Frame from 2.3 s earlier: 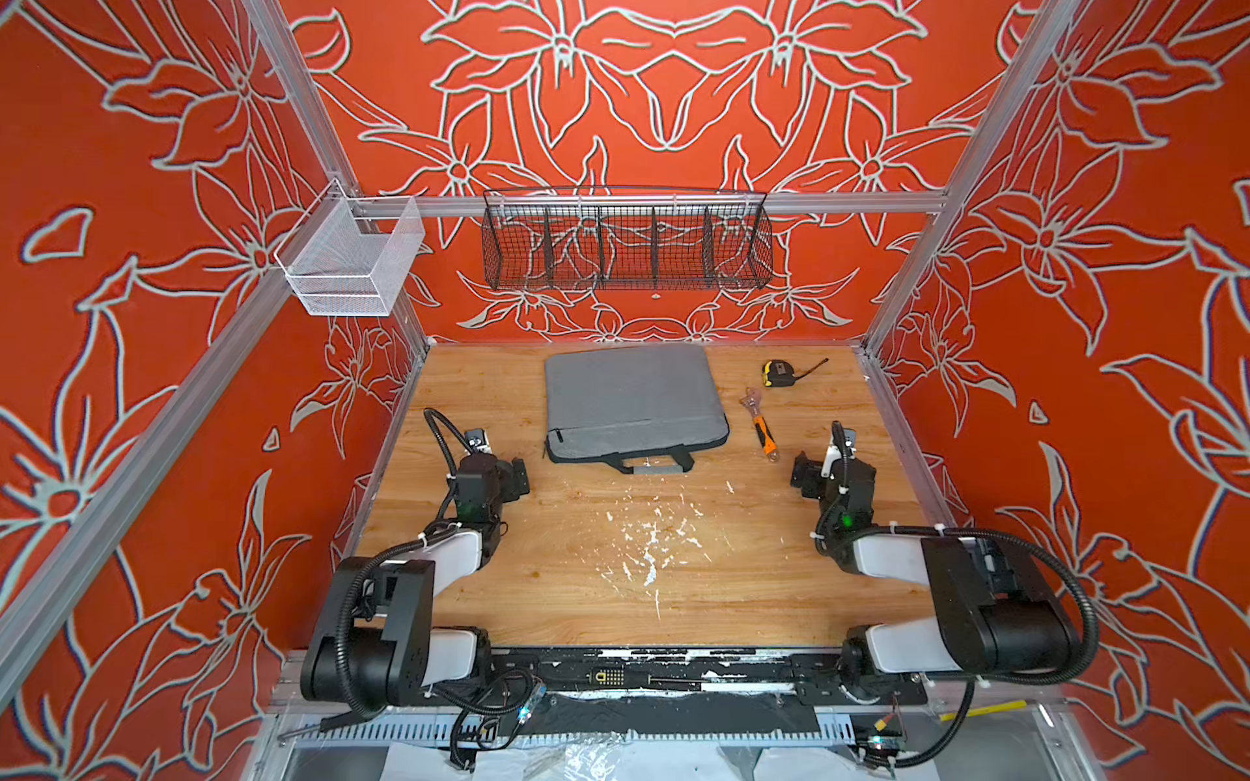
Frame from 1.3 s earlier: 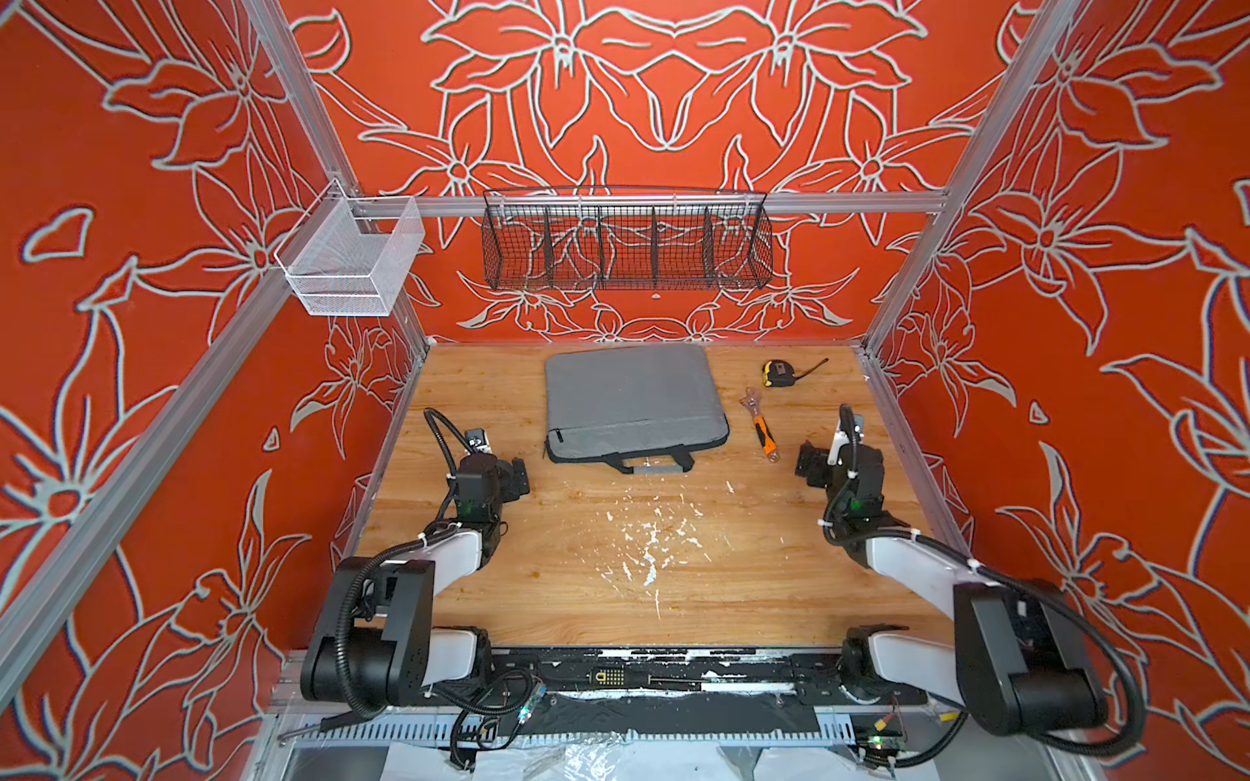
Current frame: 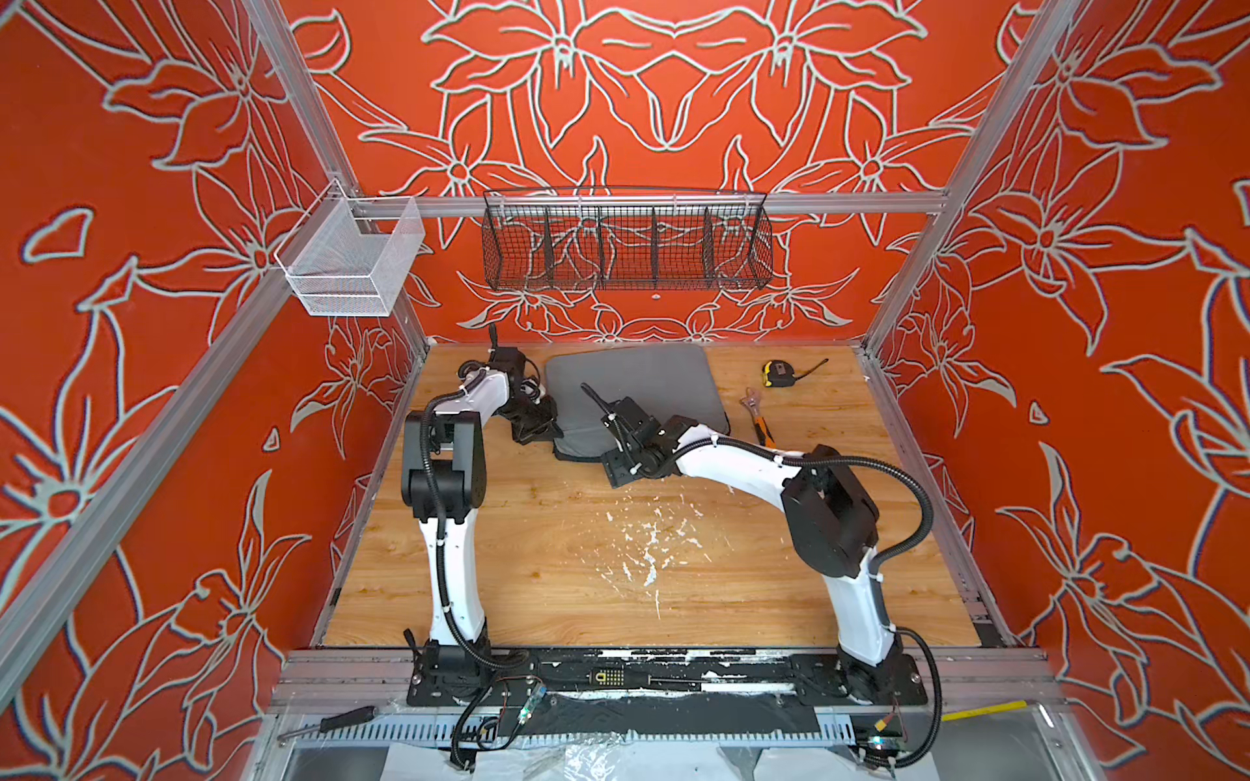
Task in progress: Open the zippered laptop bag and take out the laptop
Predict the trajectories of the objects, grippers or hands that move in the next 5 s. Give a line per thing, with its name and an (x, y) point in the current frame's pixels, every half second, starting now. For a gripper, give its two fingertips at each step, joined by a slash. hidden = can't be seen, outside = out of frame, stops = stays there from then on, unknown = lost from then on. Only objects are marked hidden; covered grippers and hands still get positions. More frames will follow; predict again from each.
grey laptop bag: (633, 402) (613, 424) (592, 446) (572, 469) (577, 467) stops
left gripper: (557, 428)/(553, 435) (567, 471)/(562, 479) (577, 515)/(571, 523) (588, 558)/(580, 566) (615, 549)/(607, 556) (641, 539)/(633, 547) (623, 532)/(615, 540) (607, 530)/(599, 538) stops
right gripper: (609, 465)/(617, 480) (617, 456)/(624, 471) (624, 448)/(630, 461) (631, 439)/(637, 451) (650, 469)/(656, 484) (670, 500)/(676, 517) (644, 532)/(648, 545) (621, 537)/(625, 547) (619, 531)/(623, 541) (628, 528)/(632, 537) (645, 528)/(650, 539)

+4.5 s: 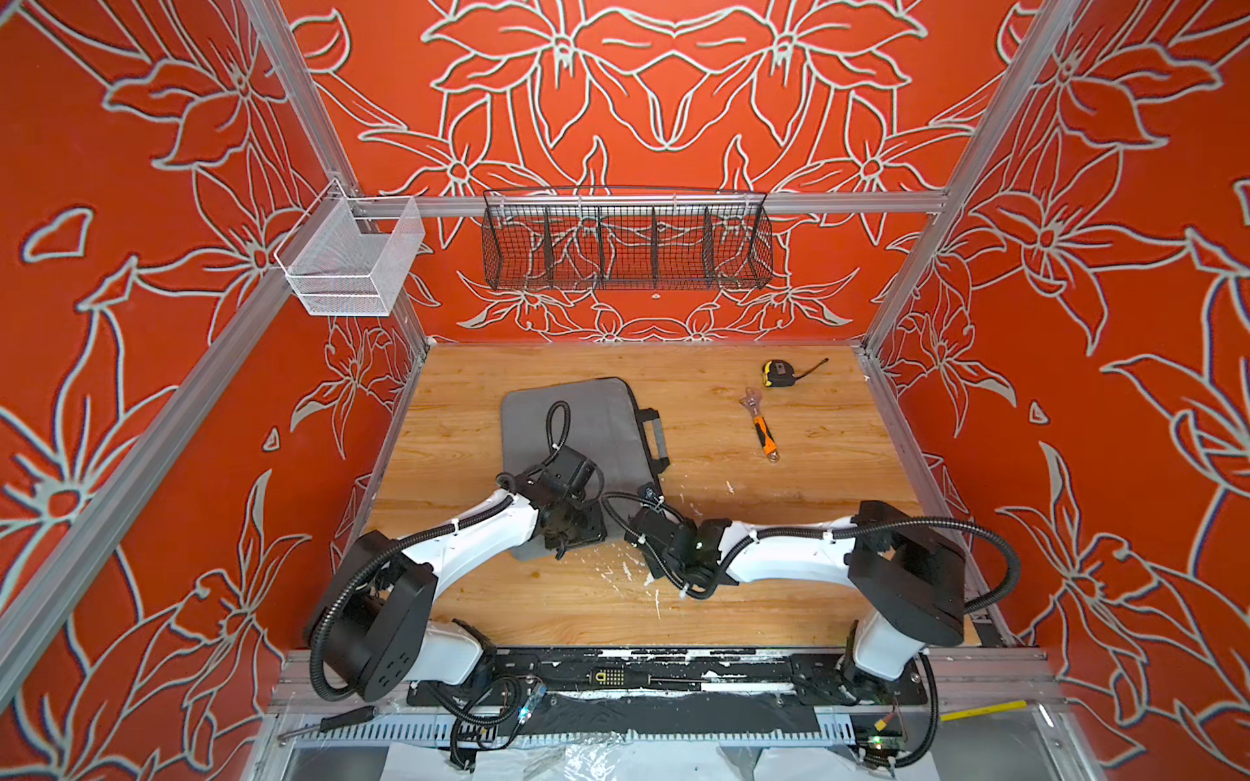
left gripper: (603, 533)/(596, 541) (600, 533)/(592, 545) (616, 538)/(608, 551) (648, 547)/(642, 557) (658, 545)/(652, 555) (652, 547)/(646, 558) (650, 555)/(644, 567) (660, 556)/(654, 566) (663, 553)/(657, 562) (654, 560)/(648, 571) (638, 570)/(632, 582)
right gripper: (629, 527)/(633, 537) (646, 528)/(651, 539) (659, 528)/(665, 538) (665, 525)/(671, 535) (667, 525)/(673, 535) (670, 524)/(676, 534) (673, 521)/(679, 531) (680, 522)/(686, 532) stops

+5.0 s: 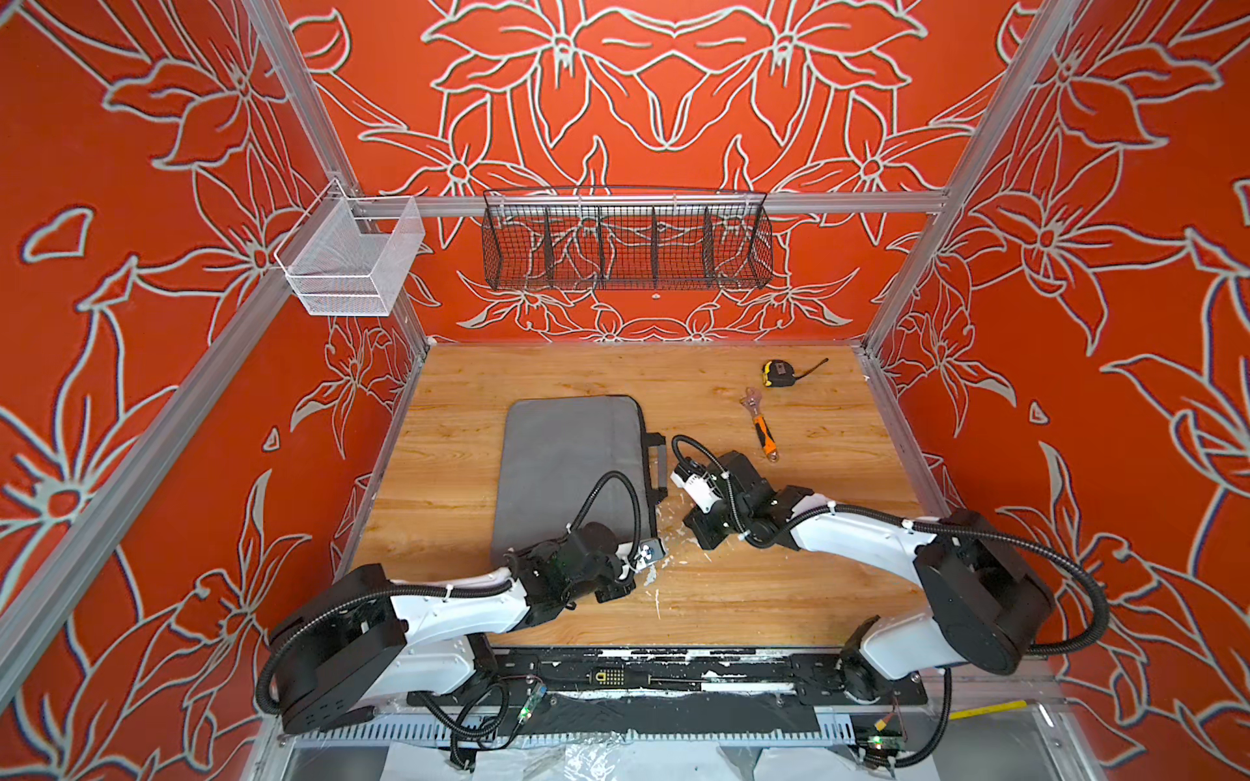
left gripper: (639, 570)/(633, 582) (634, 574)/(629, 586) (633, 576)/(627, 588) (634, 576)/(628, 588) (638, 578)/(632, 589) (640, 581)/(634, 592) (637, 582)/(631, 594) (638, 583)/(632, 595) (635, 588)/(630, 600) (625, 594)/(619, 606) (612, 602)/(606, 613)
right gripper: (685, 519)/(691, 529) (666, 553)/(672, 563) (651, 567)/(657, 577) (649, 568)/(655, 578) (658, 569)/(664, 579) (660, 572)/(666, 582) (657, 574)/(662, 584) (666, 566)/(672, 576) (671, 547)/(676, 556) (668, 527)/(674, 537) (668, 490)/(674, 500)

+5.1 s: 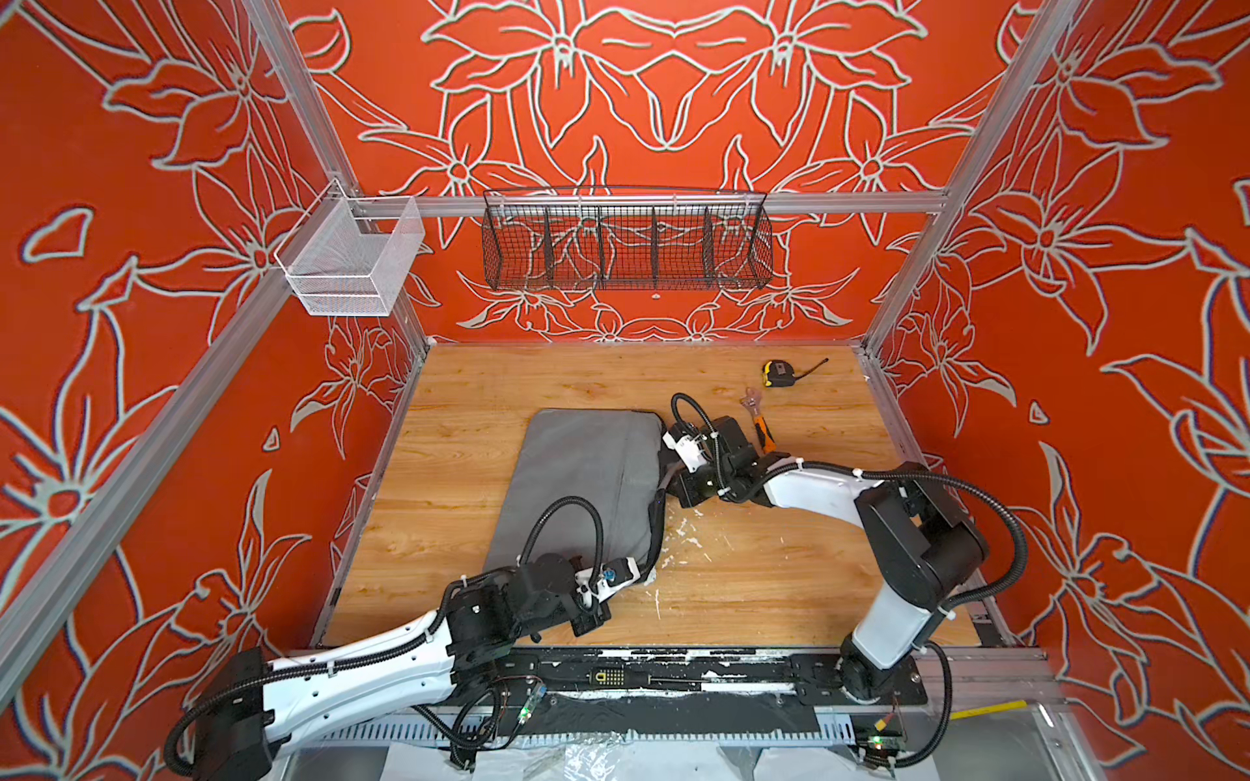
grey laptop bag: (580, 496) (590, 494) (584, 501) (577, 507) (570, 512) (565, 517) (563, 520) (565, 521) (568, 517) stops
left gripper: (609, 603)/(603, 615) (630, 590)/(622, 601) (667, 552)/(661, 564) (683, 531)/(677, 543) (655, 541)/(649, 553) (640, 546)/(634, 558) (632, 546)/(625, 558) (633, 539)/(626, 550) (641, 521)/(633, 533) (644, 496)/(636, 507) (626, 496)/(619, 508)
right gripper: (668, 482)/(674, 492) (673, 482)/(679, 492) (674, 496)/(680, 506) (669, 509)/(675, 519) (657, 508)/(663, 518) (662, 482)/(668, 492) (666, 462)/(672, 471) (667, 449)/(673, 459) (676, 437)/(682, 447) (700, 445)/(711, 465) (652, 483)/(662, 503)

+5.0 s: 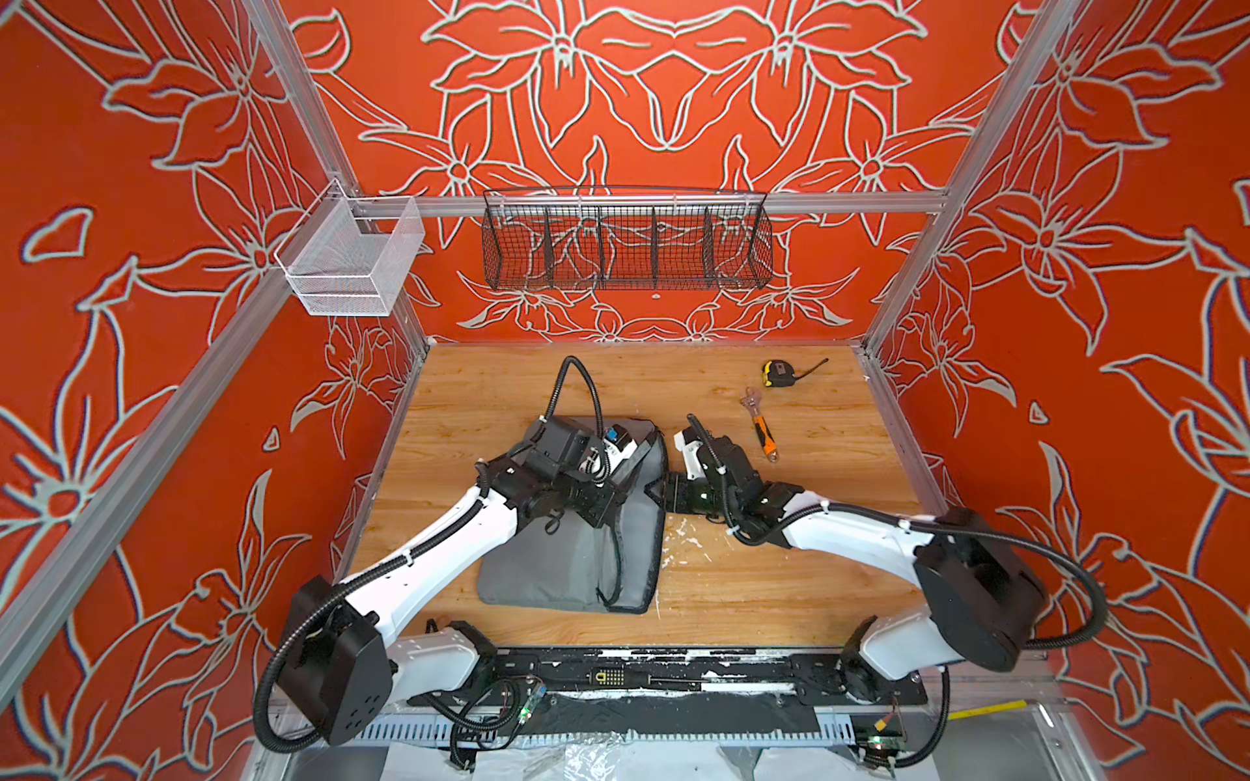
grey laptop bag: (574, 512) (570, 514) (567, 512) (565, 509) (571, 505) (575, 499) (573, 487) stops
silver laptop: hidden hidden hidden hidden hidden hidden hidden (594, 482) (600, 484) (616, 484) (630, 487)
left gripper: (625, 496)/(617, 508) (613, 498)/(607, 510) (614, 500)/(609, 511) (618, 506)/(612, 516) (625, 539)/(618, 551) (632, 542)/(625, 554) (637, 522)/(630, 536) (637, 519)/(629, 533) (641, 527)/(633, 541) stops
right gripper: (648, 486)/(658, 506) (617, 514)/(625, 529) (612, 511)/(618, 527) (606, 507)/(612, 523) (612, 499)/(616, 515) (621, 493)/(625, 506) (634, 475)/(638, 483) (638, 466)/(642, 474) (645, 466)/(649, 474) (659, 465)/(663, 473) (673, 474)/(677, 480)

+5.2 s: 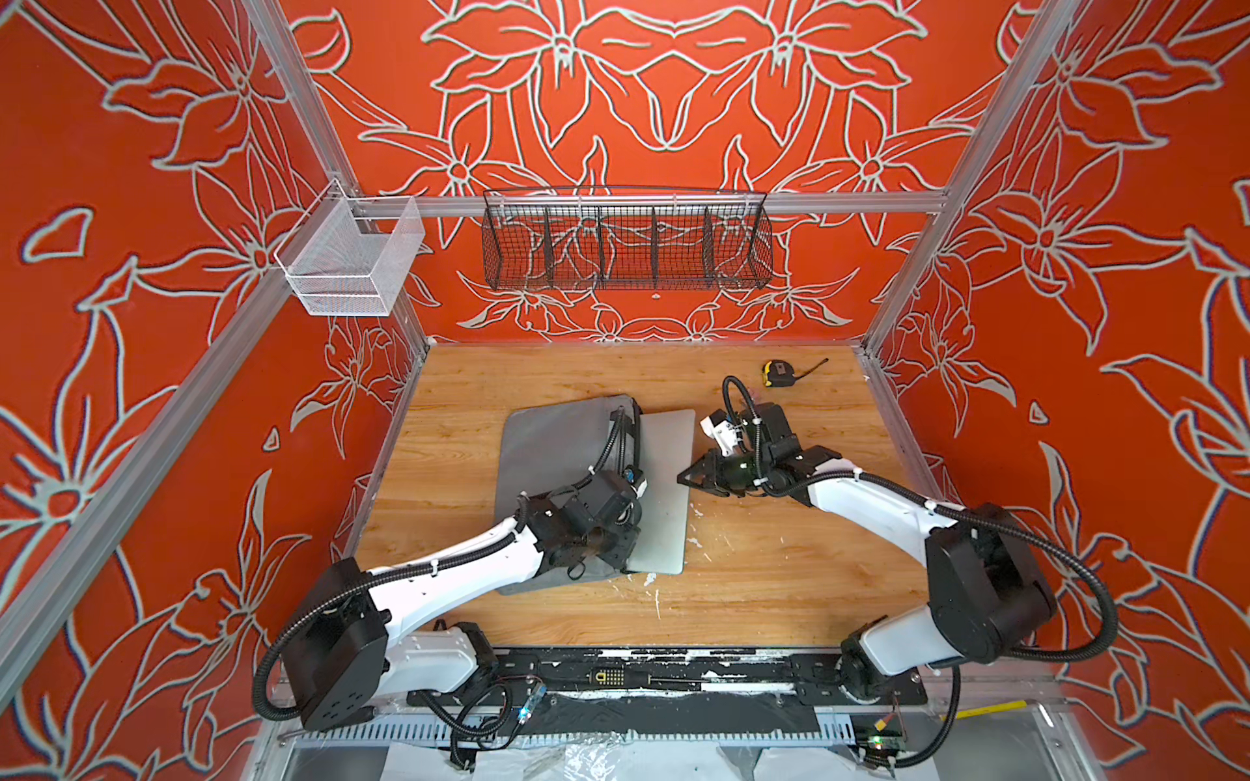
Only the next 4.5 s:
grey laptop bag: (568, 490) (567, 489) (563, 488) (552, 482) (535, 473) (518, 464) (510, 462) stops
silver laptop: (635, 488) (650, 490) (660, 490) (660, 489) (659, 493) (668, 509) (661, 496) (656, 487) (664, 490) (662, 471)
left gripper: (637, 535)/(629, 549) (634, 532)/(624, 546) (640, 526)/(627, 542) (628, 526)/(614, 541) (610, 528)/(596, 542) (597, 529)/(586, 545) (606, 529)/(595, 544) (620, 526)/(608, 542) (622, 519)/(611, 536) (619, 507)/(609, 526)
right gripper: (678, 476)/(682, 482) (692, 477)/(696, 483) (705, 475)/(708, 481) (703, 474)/(707, 479) (698, 474)/(702, 480) (699, 478)/(703, 484) (688, 459)/(692, 465) (686, 453)/(690, 458) (699, 462)/(703, 468) (700, 451)/(704, 457)

